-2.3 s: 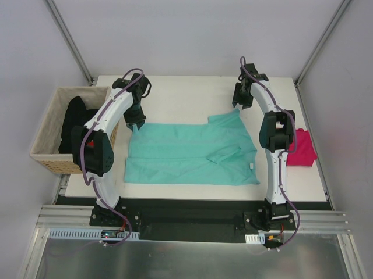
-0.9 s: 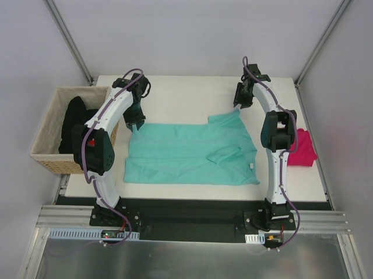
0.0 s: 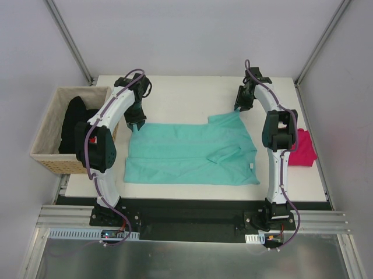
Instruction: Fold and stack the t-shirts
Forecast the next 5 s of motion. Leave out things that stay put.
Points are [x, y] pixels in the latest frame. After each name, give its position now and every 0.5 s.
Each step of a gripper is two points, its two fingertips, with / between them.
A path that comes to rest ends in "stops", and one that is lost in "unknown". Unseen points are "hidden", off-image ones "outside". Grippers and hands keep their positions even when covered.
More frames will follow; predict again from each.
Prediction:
teal t-shirt: [193, 153] [193, 153] [193, 153] [193, 153] [193, 153] [193, 153] [193, 153] [193, 152] [191, 149] [190, 147] [189, 147]
robot's left gripper: [132, 130]/[136, 129] [131, 130]/[136, 129] [127, 130]/[134, 128] [130, 122]/[138, 120] [133, 124]/[140, 122] [133, 125]/[140, 122] [134, 126]/[141, 123] [138, 124]/[138, 124] [138, 120]/[138, 119] [136, 111]/[136, 111] [134, 115]/[135, 115]

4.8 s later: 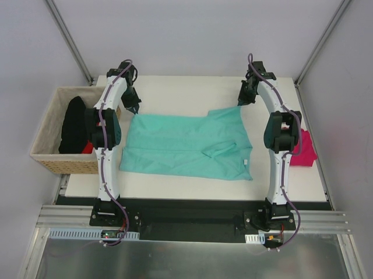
teal t-shirt: [189, 145] [188, 148] [187, 150] [187, 148] [186, 148] [186, 153] [185, 158] [186, 160] stops
robot's left gripper: [136, 114]/[136, 113] [132, 119]/[133, 119] [131, 127]/[131, 127] [130, 122]/[131, 121] [125, 121]/[126, 121] [123, 130]/[124, 130] [121, 142]/[122, 142] [121, 152]/[122, 152] [122, 159]/[122, 159] [120, 160]/[123, 160] [119, 160]/[123, 160]
robot's right gripper: [239, 105]/[239, 105] [239, 111]/[239, 111] [236, 121]/[236, 121] [236, 109]/[236, 109] [240, 108]/[240, 108] [240, 121]/[240, 121] [239, 140]/[239, 140] [240, 152]/[240, 152] [241, 158]/[241, 158] [241, 161]/[245, 162] [238, 158]/[245, 159]

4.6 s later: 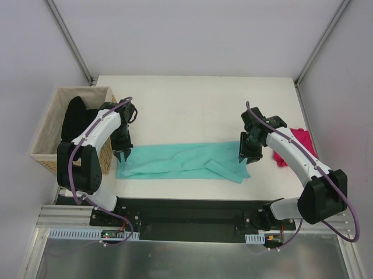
robot's left gripper: [120, 161]/[123, 160] [119, 160]/[122, 160] [123, 145]/[125, 144] [123, 144]/[125, 143] [123, 144]/[126, 143] [126, 144]/[128, 143] [127, 143]/[130, 143] [128, 141]/[130, 140] [127, 136]/[130, 135] [129, 132]/[131, 131] [129, 133]/[132, 132]
robot's right gripper: [240, 162]/[246, 162] [237, 155]/[243, 155] [229, 153]/[230, 153] [220, 160]/[220, 160] [216, 162]/[216, 162] [215, 165]/[215, 165] [215, 168]/[215, 168] [218, 157]/[220, 157] [235, 140]/[239, 140] [240, 150]/[246, 150] [244, 158]/[249, 159]

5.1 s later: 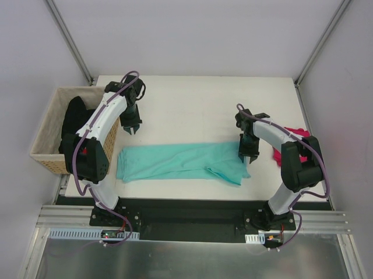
robot's left gripper: [130, 133]/[133, 133] [131, 133]/[133, 133] [130, 135]/[133, 135] [131, 136]/[133, 136] [131, 137]/[134, 137] [131, 137]/[133, 137] [132, 137]/[134, 137] [134, 136]/[136, 136] [136, 135]/[139, 135] [138, 132]/[140, 131] [137, 132]/[140, 131]
robot's right gripper: [244, 161]/[249, 162] [242, 160]/[248, 161] [241, 162]/[244, 163] [243, 163]/[243, 163] [242, 162]/[246, 163] [242, 162]/[244, 163] [243, 163]/[244, 163] [244, 159]/[244, 159] [246, 152]/[246, 152] [247, 144]/[247, 144] [245, 148]/[250, 149]

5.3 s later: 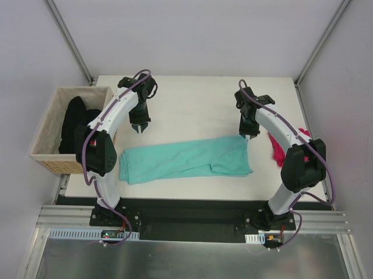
teal t-shirt: [186, 159] [186, 159] [186, 159] [186, 159] [186, 160] [186, 160] [186, 158] [189, 153] [190, 150] [190, 146] [189, 143]
robot's left gripper: [137, 132]/[140, 131] [135, 130]/[138, 130] [133, 128]/[135, 128] [133, 121]/[136, 121] [129, 113]/[133, 112] [125, 113]/[129, 112] [120, 114]/[124, 113] [117, 112]/[121, 111] [114, 109]/[118, 109] [113, 109]/[116, 109] [110, 113]/[114, 112]
robot's right gripper: [246, 138]/[250, 138] [237, 144]/[237, 144] [238, 152]/[239, 152] [233, 131]/[234, 131] [231, 150]/[231, 150] [228, 162]/[228, 162] [228, 160]/[228, 160] [231, 144]/[231, 144] [232, 130]/[232, 130] [227, 118]/[227, 118] [222, 112]/[222, 112]

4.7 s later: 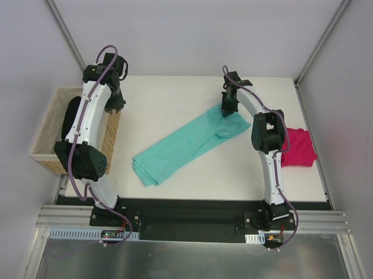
teal t-shirt: [189, 144] [189, 142] [188, 140] [188, 139] [188, 139] [188, 139] [187, 138] [187, 135] [184, 133] [176, 136] [180, 134]
robot's left gripper: [111, 112]/[115, 111] [111, 118]/[115, 117] [123, 131]/[126, 131] [127, 131]/[130, 130] [121, 120]/[125, 119] [118, 115]/[122, 114] [118, 112]/[122, 111] [118, 112]/[122, 111] [116, 114]/[120, 113] [115, 116]/[118, 115] [119, 135]/[122, 134]
robot's right gripper: [225, 116]/[225, 116] [220, 107]/[227, 107] [241, 85]/[241, 85] [237, 116]/[237, 116] [226, 126]/[226, 126] [226, 127]/[226, 127] [226, 129]/[226, 129] [225, 121]/[225, 121] [220, 114]/[220, 114] [210, 115]/[210, 115] [218, 108]/[224, 108]

